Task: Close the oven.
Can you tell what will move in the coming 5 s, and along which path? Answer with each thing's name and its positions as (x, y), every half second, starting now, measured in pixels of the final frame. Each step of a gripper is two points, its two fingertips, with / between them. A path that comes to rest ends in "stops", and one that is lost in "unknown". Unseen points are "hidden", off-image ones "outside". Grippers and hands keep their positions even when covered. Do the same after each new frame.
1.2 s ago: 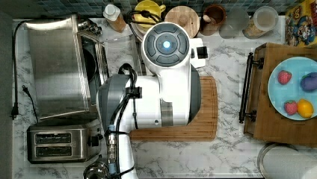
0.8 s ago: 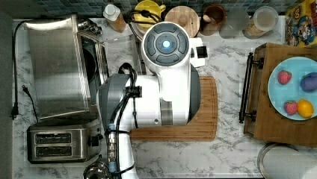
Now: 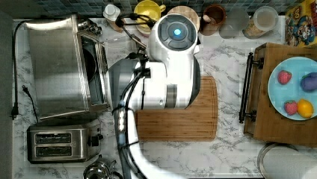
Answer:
glass toaster oven door: (125, 71) (125, 71) (125, 71) (125, 71) (125, 71) (125, 71) (125, 71) (125, 71) (125, 71) (123, 70) (108, 70)
gripper: (158, 65)/(153, 63) (150, 67)/(146, 65) (160, 69)/(156, 68) (161, 68)/(157, 67) (151, 76)/(148, 76) (147, 75)/(145, 74) (147, 71)/(144, 71) (145, 70)/(142, 70) (145, 70)/(142, 70) (141, 69)/(138, 69) (123, 66)/(119, 67)

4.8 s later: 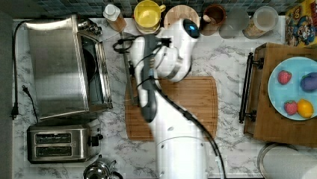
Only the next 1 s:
glass toaster oven door: (118, 70) (100, 71) (93, 72)
gripper: (135, 68)/(131, 69) (109, 64)/(105, 66) (81, 57)/(76, 59)

